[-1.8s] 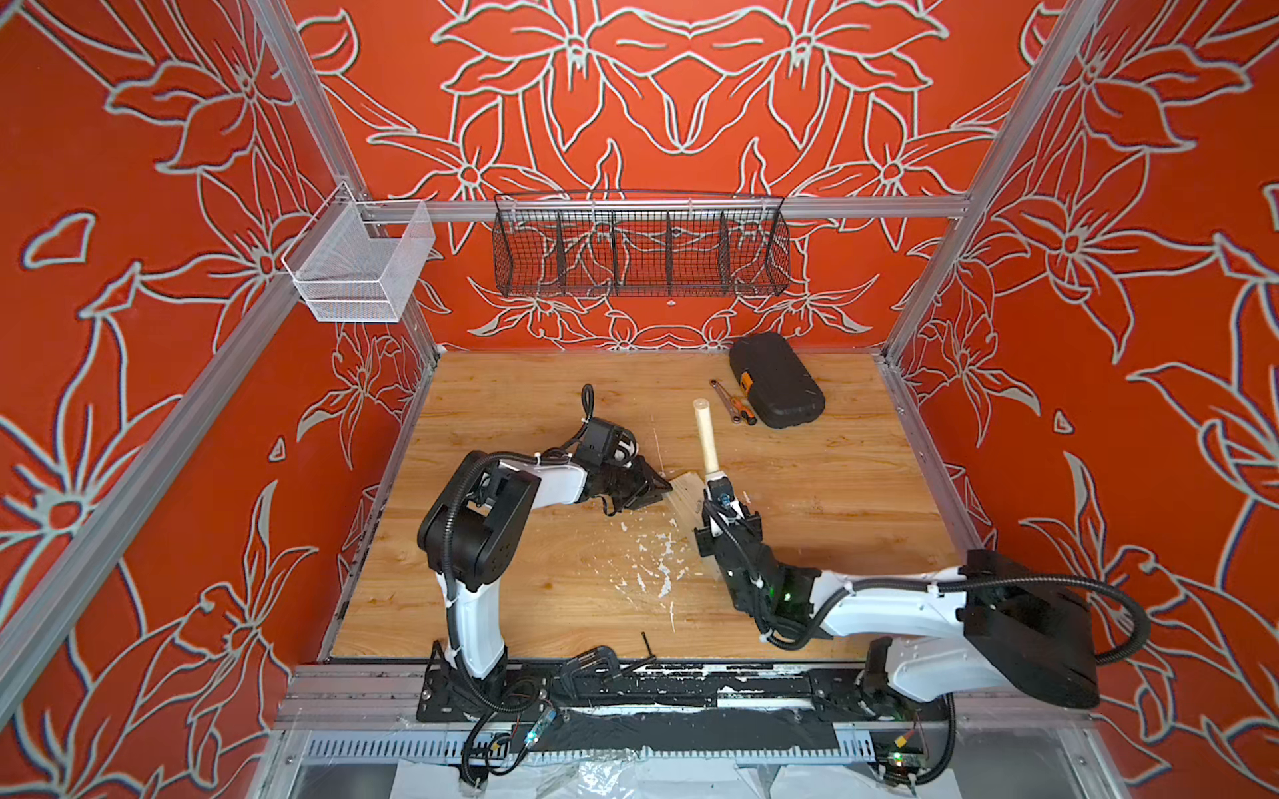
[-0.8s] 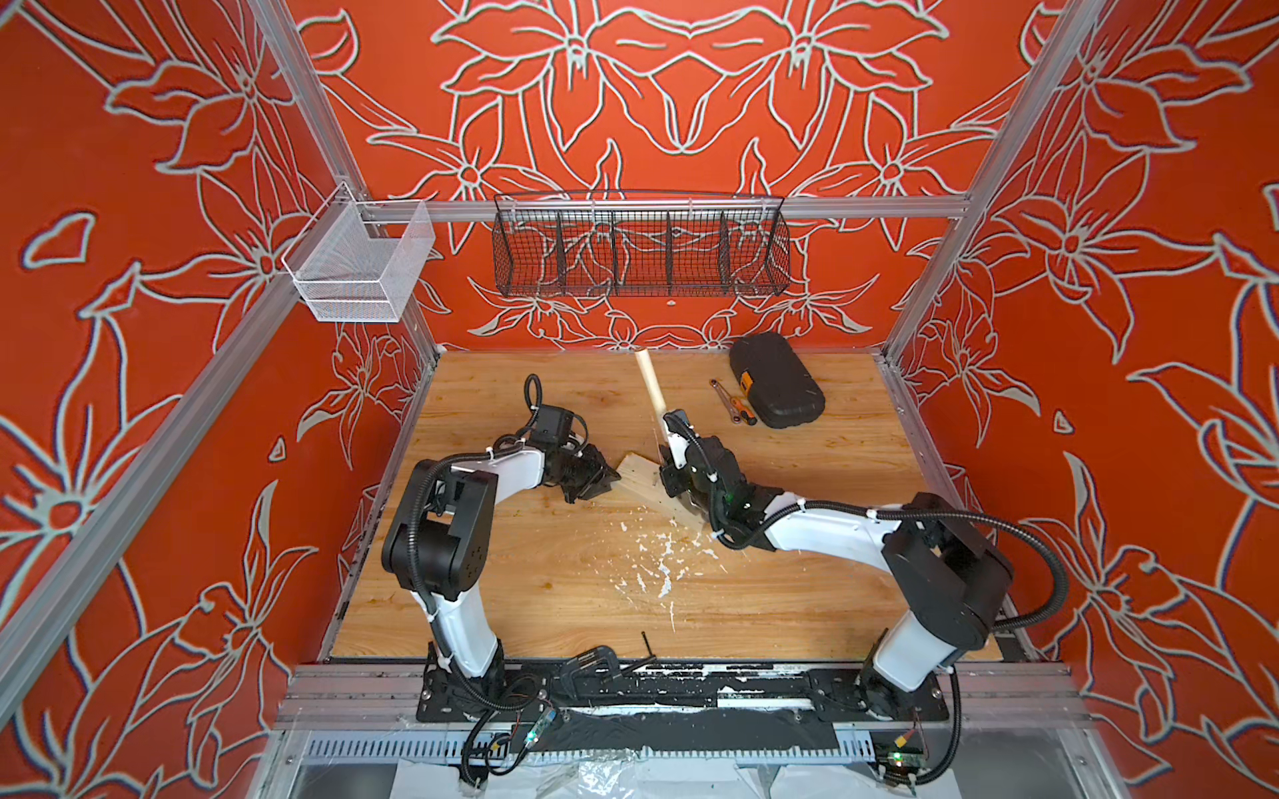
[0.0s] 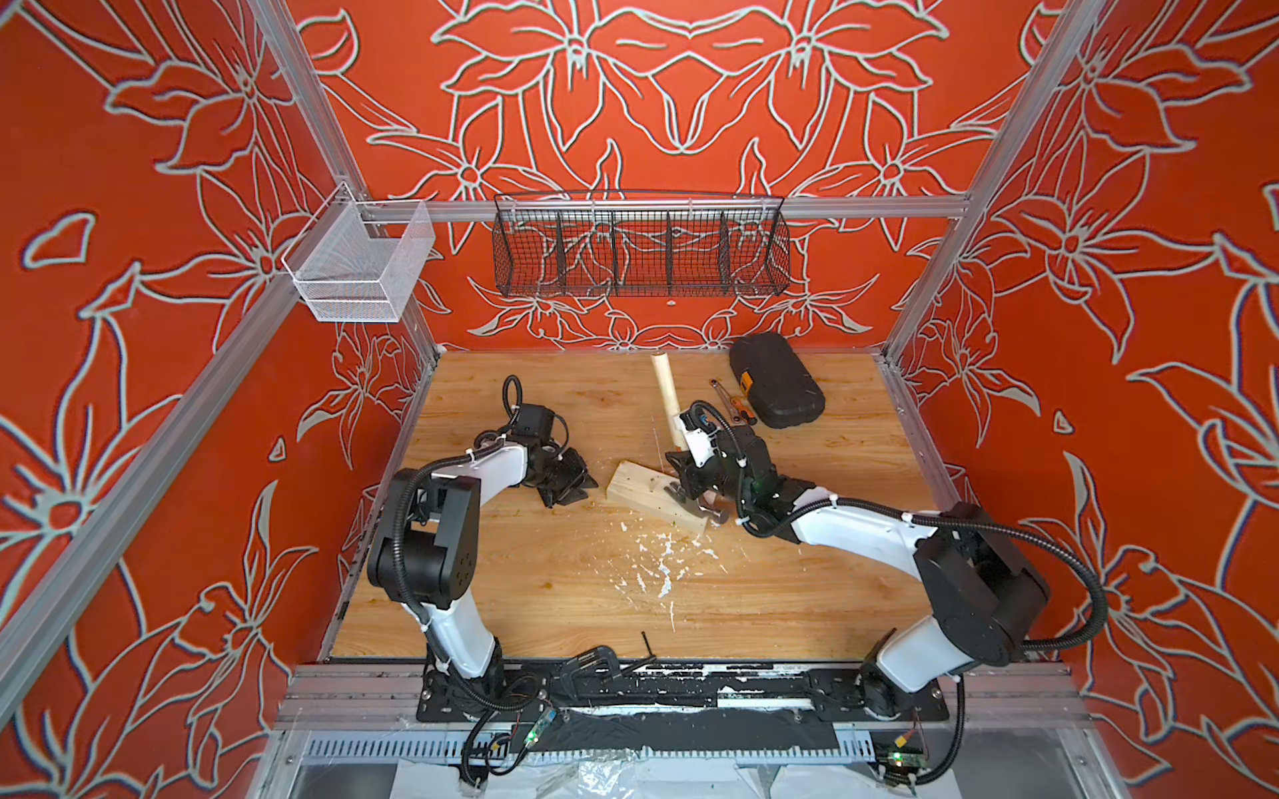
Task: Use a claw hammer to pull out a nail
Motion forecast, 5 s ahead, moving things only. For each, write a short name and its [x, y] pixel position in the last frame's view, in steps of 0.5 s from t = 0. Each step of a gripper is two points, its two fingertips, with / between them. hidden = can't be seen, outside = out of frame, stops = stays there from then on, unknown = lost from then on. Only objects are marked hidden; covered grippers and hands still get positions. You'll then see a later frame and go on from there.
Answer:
claw hammer with wooden handle: [679, 443] [677, 443] [666, 433] [672, 436] [680, 440] [692, 444] [699, 451] [687, 443] [683, 435] [690, 423] [697, 418]
metal nail: [669, 489] [665, 487] [659, 481] [660, 482] [666, 483] [668, 481] [667, 479] [663, 478] [660, 474] [661, 463] [667, 461]
left gripper: [588, 495]/[598, 483] [618, 464]/[630, 452] [619, 472]/[631, 462] stops
right gripper: [671, 459]/[690, 455] [667, 457]/[685, 453] [656, 447]/[674, 443] [660, 452]/[678, 448] [668, 454]/[688, 452] [678, 458]/[700, 460] [683, 463]/[703, 467] [673, 455]/[693, 455] [669, 448]/[689, 446] [676, 437]/[698, 439] [683, 434]/[705, 434]

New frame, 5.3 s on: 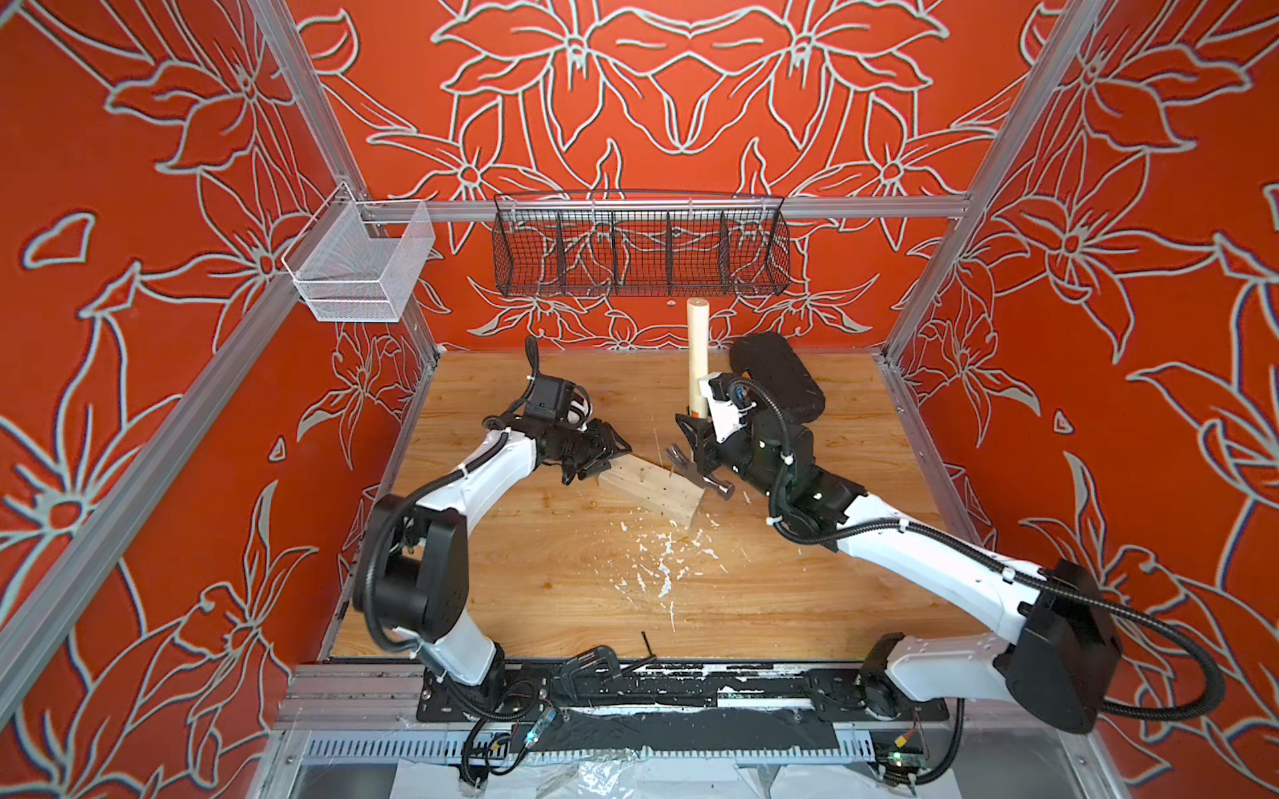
claw hammer with wooden handle: [699, 405] [693, 398] [683, 397] [674, 400] [672, 398] [671, 398] [671, 398] [674, 399] [678, 404] [674, 422] [666, 429]
metal nail: [669, 455] [667, 459] [660, 469] [652, 477] [652, 479] [652, 481] [650, 481] [632, 479] [595, 473] [577, 485] [571, 496]
left gripper: [610, 467]/[632, 447] [617, 499]/[642, 475] [626, 520]/[652, 494] [636, 525]/[662, 501] [645, 524]/[671, 501] [647, 514]/[667, 497] [647, 498]/[657, 489] [630, 485]/[637, 476] [591, 477]/[599, 468] [574, 485]/[584, 479] [567, 495]/[577, 491]
right gripper: [685, 421]/[707, 419] [679, 418]/[701, 414] [670, 420]/[692, 416] [662, 425]/[684, 420] [660, 424]/[682, 419] [659, 423]/[681, 419] [659, 423]/[681, 419] [662, 425]/[684, 421] [668, 430]/[688, 424] [666, 442]/[684, 436] [658, 447]/[676, 441]

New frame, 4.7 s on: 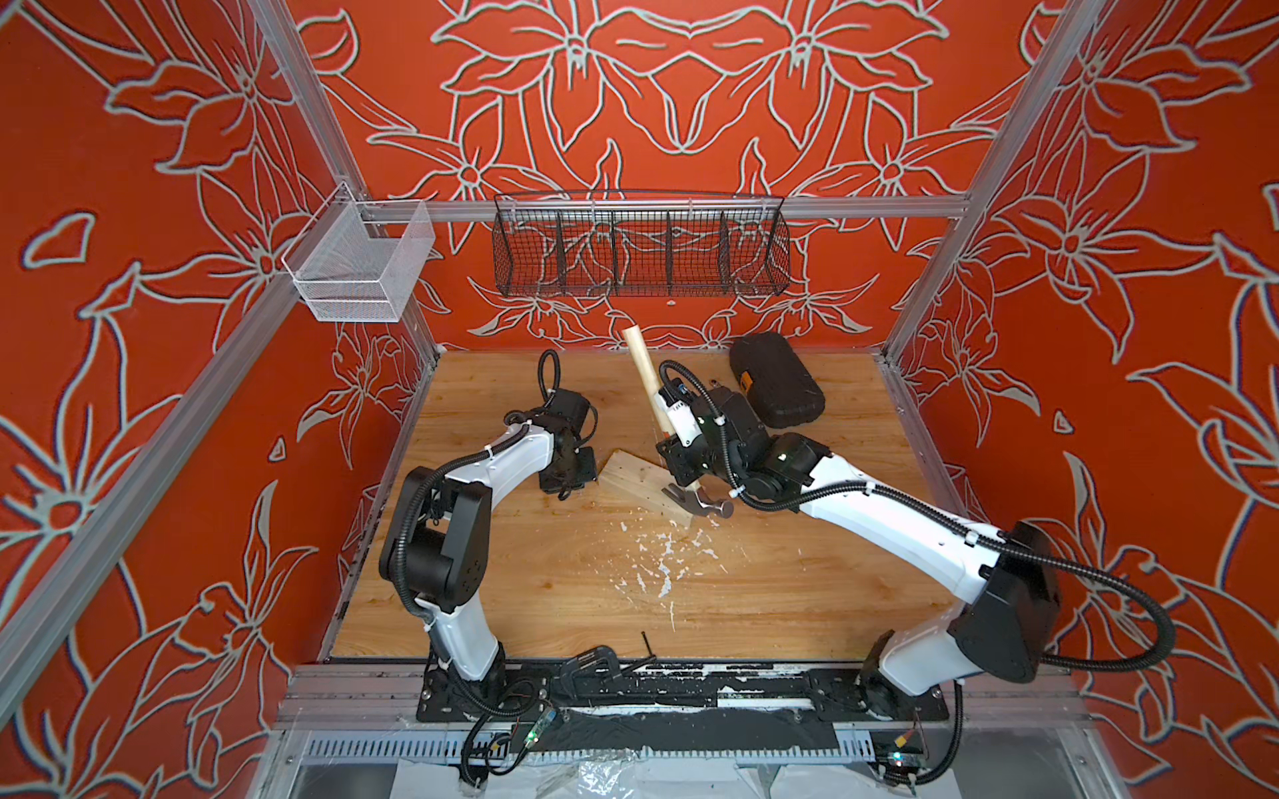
claw hammer with wooden handle: [671, 429] [663, 430] [656, 433] [647, 438] [643, 432] [643, 432] [642, 430] [645, 431] [653, 436] stops
left gripper: [572, 489]/[582, 485] [565, 498]/[576, 493] [560, 498]/[583, 491] [563, 487]/[592, 475] [587, 483]/[612, 471] [602, 478]/[619, 470] stops
right gripper: [664, 447]/[681, 441] [655, 448]/[673, 442] [650, 452]/[668, 446] [639, 457]/[658, 451] [639, 452]/[658, 446] [638, 452]/[656, 446] [636, 449]/[654, 443] [637, 448]/[655, 442] [642, 450]/[661, 446] stops

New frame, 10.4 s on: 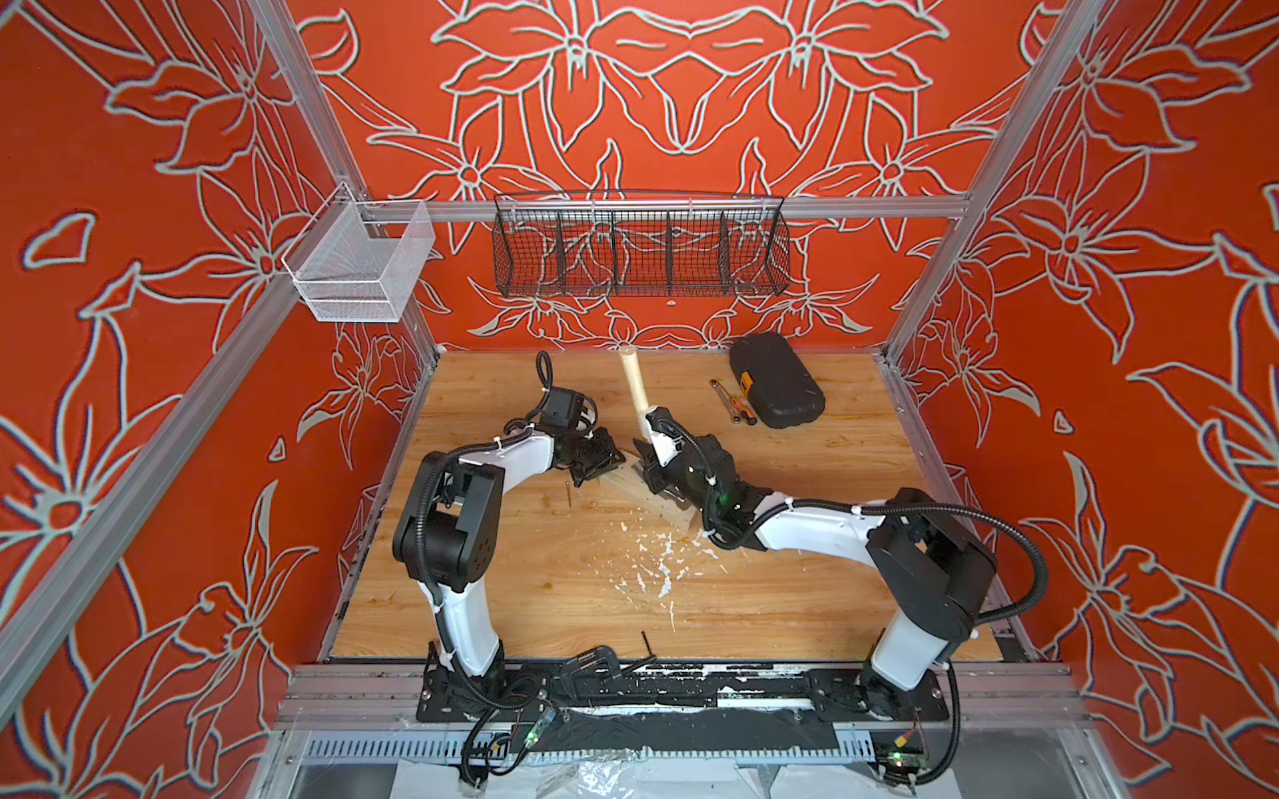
claw hammer with wooden handle: [649, 431] [641, 421] [645, 425] [653, 431] [672, 448] [668, 447] [656, 442] [662, 446] [646, 434] [651, 438] [658, 445]
left gripper: [616, 469]/[626, 459] [612, 468]/[622, 458] [612, 467]/[622, 458] [613, 467]/[623, 459] [619, 472]/[630, 464] [623, 475]/[633, 467] [620, 474]/[630, 466] [620, 473]/[630, 465] [618, 474]/[628, 466] [619, 486]/[630, 477] [622, 495]/[633, 485]
right gripper: [639, 447]/[658, 441] [631, 436]/[649, 431] [634, 439]/[653, 435] [639, 445]/[659, 441] [657, 461]/[678, 461] [654, 461]/[676, 459] [644, 456]/[664, 453] [648, 460]/[669, 458] [634, 448]/[654, 442] [638, 453]/[658, 448] [644, 460]/[664, 459]

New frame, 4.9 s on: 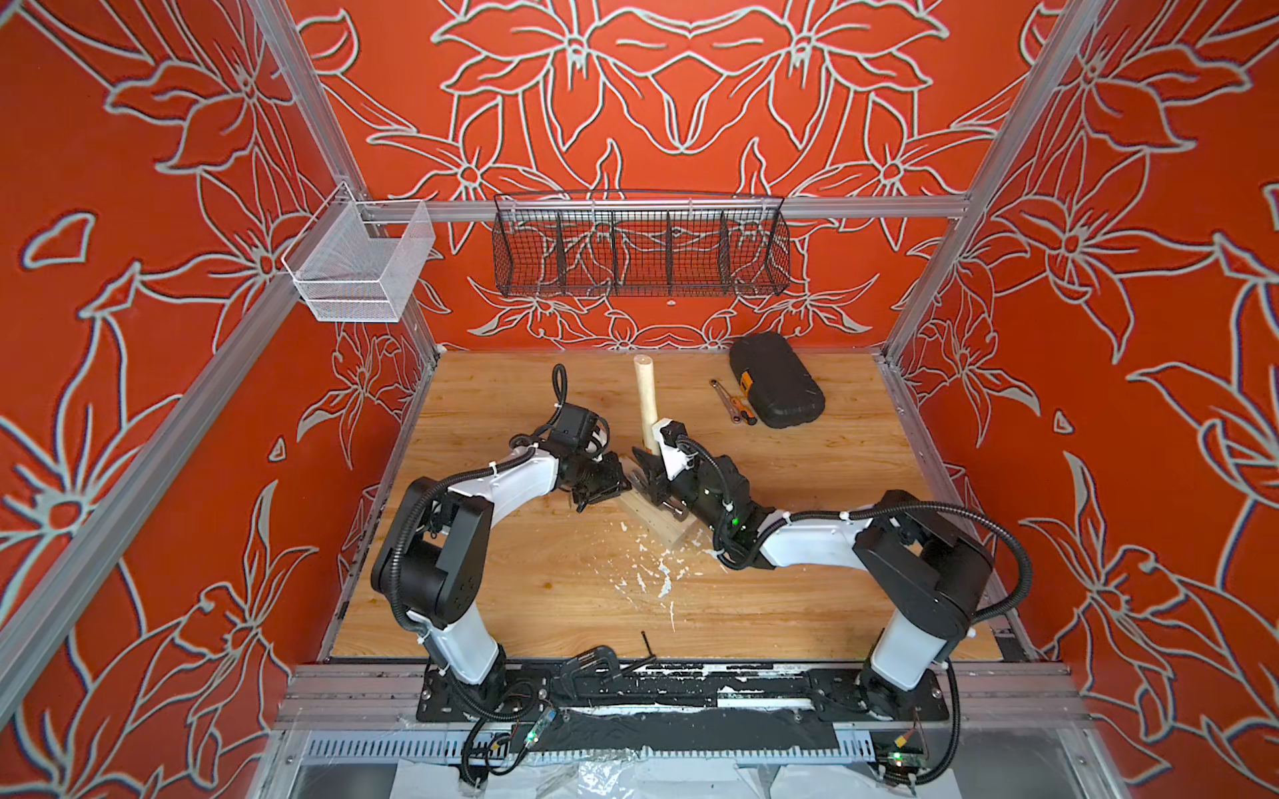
claw hammer with wooden handle: [655, 441] [666, 457] [665, 467] [661, 459] [663, 456] [668, 468] [661, 469] [645, 445] [645, 439] [663, 449] [650, 439]
right gripper: [642, 457]/[661, 453] [652, 470]/[672, 472] [654, 480]/[674, 483] [650, 472]/[671, 473] [650, 469]/[671, 470] [655, 484]/[675, 487] [652, 486]/[672, 487] [637, 464]/[657, 459] [635, 456]/[655, 450] [653, 467]/[673, 462] [642, 455]/[661, 449]

